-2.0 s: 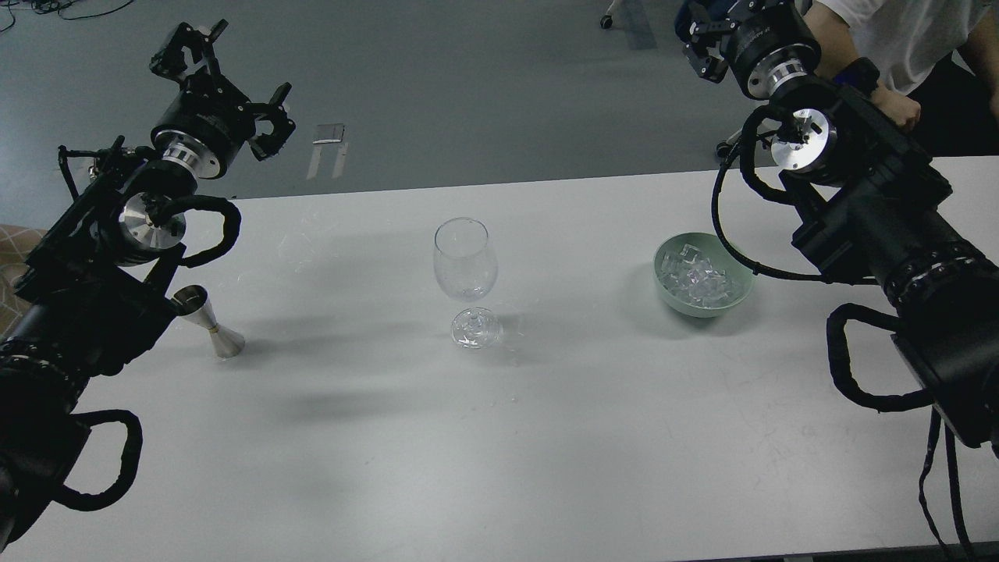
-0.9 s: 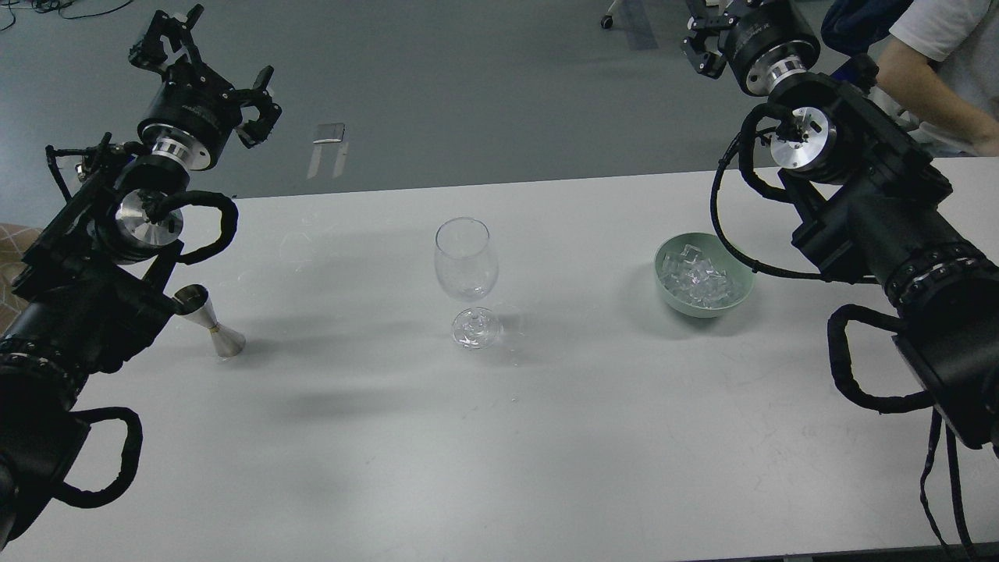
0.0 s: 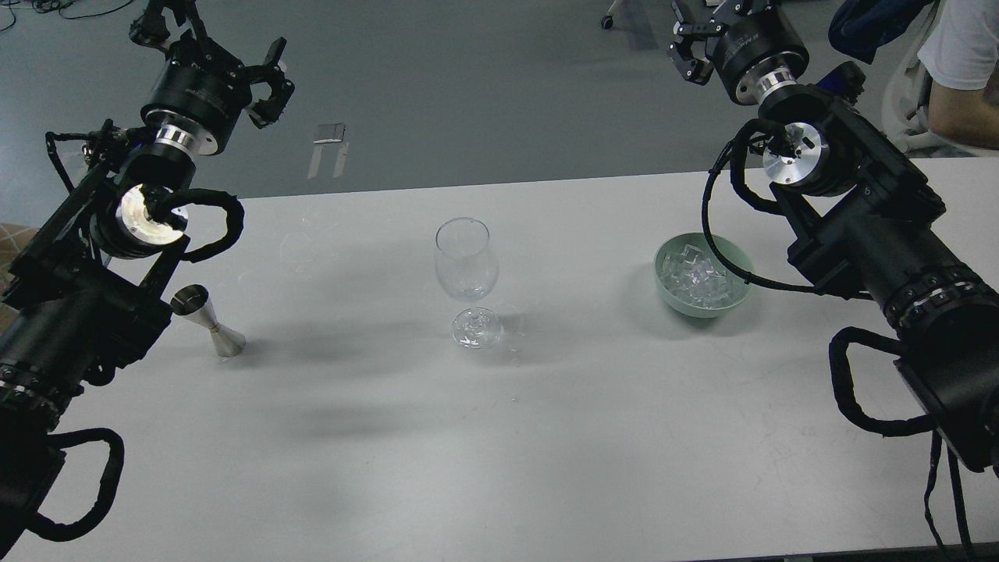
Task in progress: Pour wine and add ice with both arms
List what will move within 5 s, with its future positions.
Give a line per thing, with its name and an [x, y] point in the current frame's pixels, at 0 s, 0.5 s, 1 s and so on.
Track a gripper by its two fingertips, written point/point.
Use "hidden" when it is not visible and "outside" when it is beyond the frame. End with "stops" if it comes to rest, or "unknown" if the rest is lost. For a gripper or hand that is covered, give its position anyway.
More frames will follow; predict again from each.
robot's left gripper: outside/[274, 35] [160, 29]/[245, 85] [60, 179]/[158, 215] [93, 290]/[178, 305] [143, 329]/[195, 336] [154, 345]/[203, 351] [180, 343]/[220, 345] [181, 330]/[223, 333] [184, 318]/[226, 321] [182, 302]/[223, 304] [183, 297]/[218, 298]
robot's right gripper: outside outside/[691, 5] outside/[699, 7] outside/[710, 2] outside/[711, 5] outside/[712, 12] outside/[718, 20] outside/[720, 25] outside/[729, 23] stops

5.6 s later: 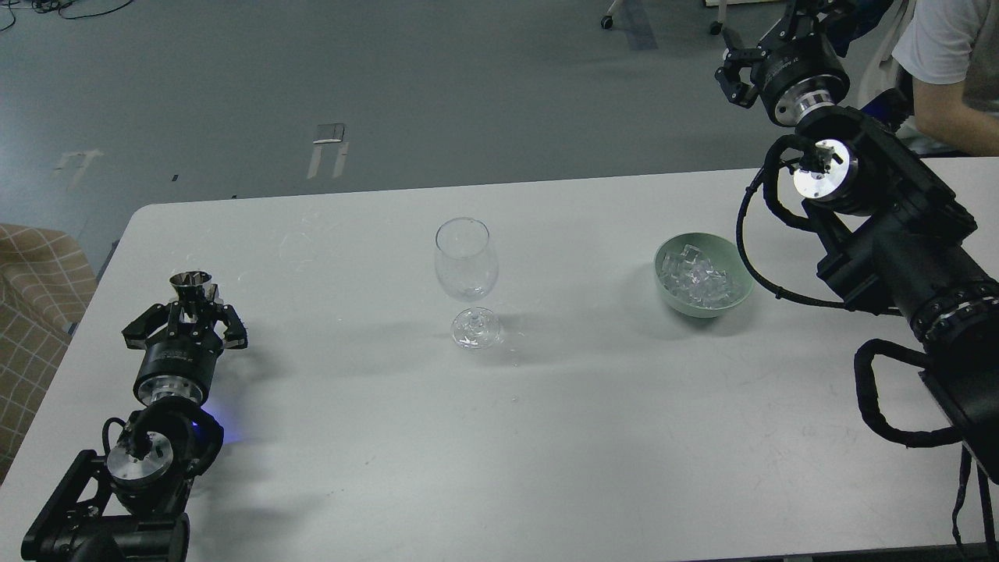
steel jigger: [204, 311] [198, 281] [197, 242] [208, 207] [225, 189] [259, 184] [297, 182] [348, 189] [367, 187] [377, 187] [385, 186]
robot's left gripper: [186, 288]/[210, 288] [182, 272]/[204, 272] [181, 226]/[198, 227] [203, 189]/[218, 191] [223, 172]/[238, 175] [255, 163]/[270, 167] [297, 156]/[312, 161] [350, 167]/[364, 174] [365, 150]/[379, 157] [383, 160]/[396, 168] [392, 158]/[405, 167]
robot's right gripper: outside/[731, 29] outside/[731, 29] outside/[740, 34] outside/[762, 39] outside/[781, 32] outside/[779, 32] outside/[780, 34] outside/[780, 36] outside/[775, 40] stops

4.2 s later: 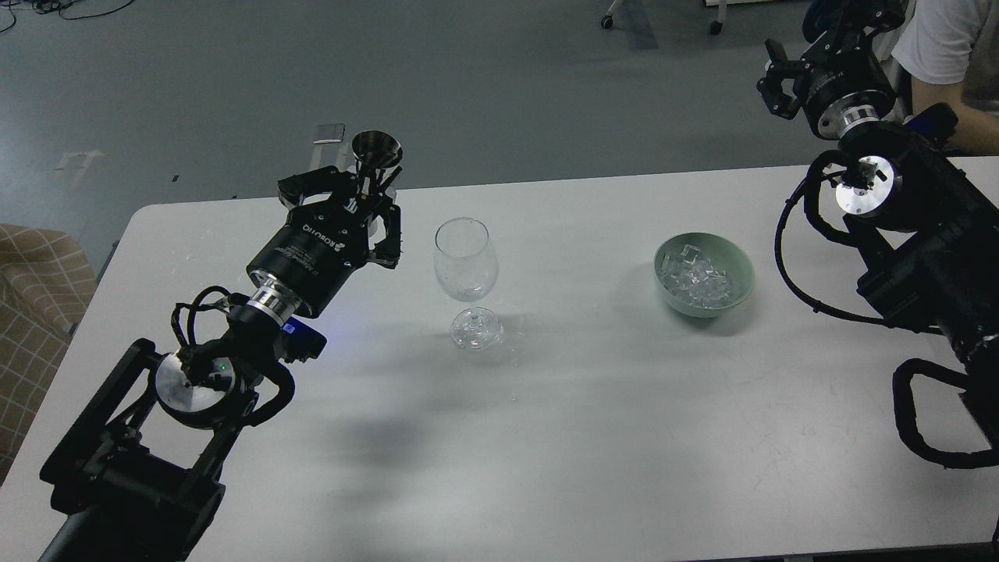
steel jigger: [373, 187] [381, 186] [404, 191] [404, 193] [404, 195] [396, 195] [399, 198] [404, 200] [402, 198] [408, 199] [417, 202]
robot's left gripper: [380, 159]/[393, 167] [394, 163]/[407, 171] [422, 163]/[433, 173] [420, 169]/[430, 179] [417, 168]/[427, 179] [405, 169]/[415, 181] [407, 168]/[416, 180] [416, 174]/[424, 186] [412, 172]/[419, 184] [421, 177]/[427, 190] [420, 170]/[425, 183]

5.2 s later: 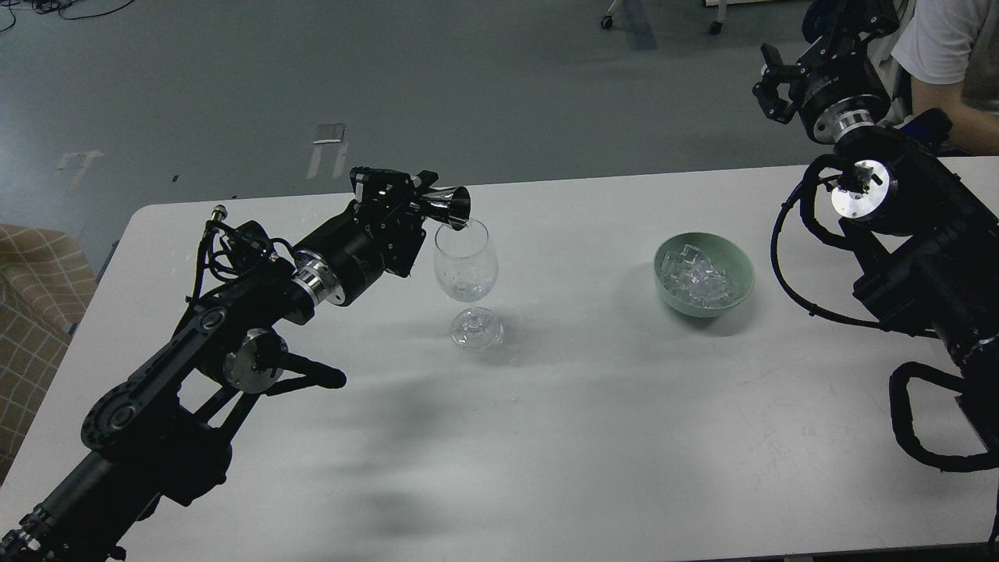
steel jigger: [420, 203] [420, 186] [417, 167] [413, 149] [356, 157] [299, 203] [284, 231] [280, 242] [276, 250] [273, 253] [268, 254]
robot's left gripper: [433, 175]/[436, 188] [431, 158]/[434, 171] [430, 140]/[431, 153] [422, 114]/[422, 127] [390, 121]/[398, 135] [286, 174]/[300, 182] [274, 218]/[287, 222] [263, 216]/[288, 225] [254, 214]/[294, 228] [248, 209]/[298, 227] [239, 154]/[299, 178]
robot's right gripper: outside/[770, 44] outside/[771, 41] outside/[771, 42] outside/[771, 40] outside/[772, 51] [833, 2]/[771, 65] [830, 22]/[771, 82] stops

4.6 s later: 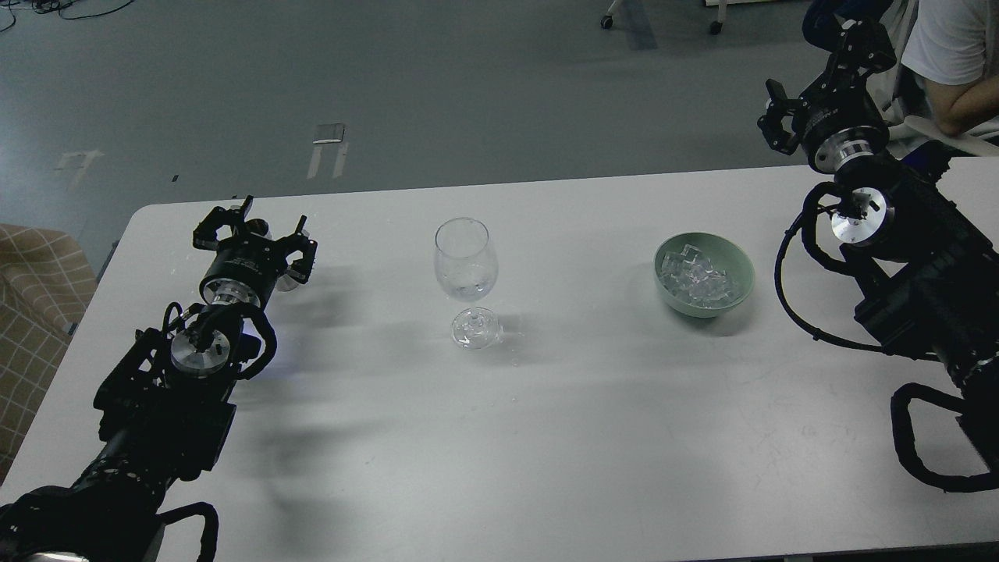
robot's left gripper: [248, 197]/[302, 216] [236, 136]/[298, 162] [201, 54]/[278, 90] [196, 19]/[276, 58] [225, 17]/[302, 61] [240, 28]/[313, 76] [246, 40]/[318, 86] [252, 49]/[324, 93] stops
robot's right gripper: [833, 19]/[774, 80] [834, 18]/[774, 79] outside/[777, 28] outside outside/[812, 2] [695, 199]/[747, 179] [692, 267]/[725, 251] [678, 263]/[710, 248] [674, 267]/[705, 252] [682, 277]/[707, 265] [696, 271]/[701, 269]

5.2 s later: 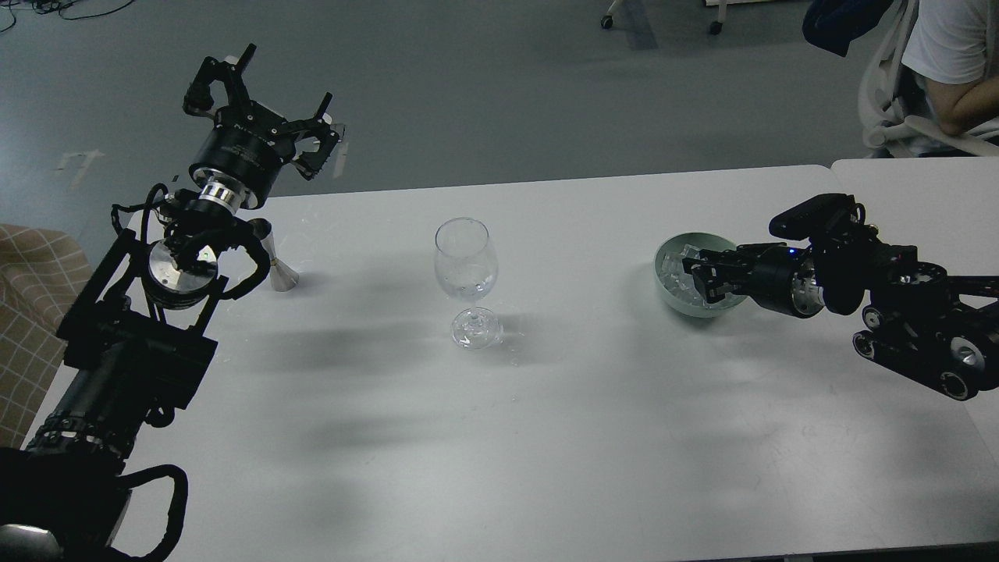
clear ice cube: [690, 272] [606, 239] [522, 207] [475, 196] [467, 201] [449, 204] [451, 215] [453, 218] [463, 284] stops
robot's left gripper: [251, 48]/[323, 93] [251, 49]/[323, 93] [246, 45]/[318, 89] [234, 43]/[307, 88] [232, 43]/[305, 87] stops
robot's right gripper: [693, 267]/[698, 264] [690, 194]/[696, 192] [521, 175]/[527, 173] [470, 189]/[476, 186] [465, 191]/[472, 188] [440, 197]/[448, 193] [446, 211]/[456, 206] [445, 213]/[458, 207] [442, 214]/[461, 204] [429, 185]/[481, 166] outside/[535, 3]

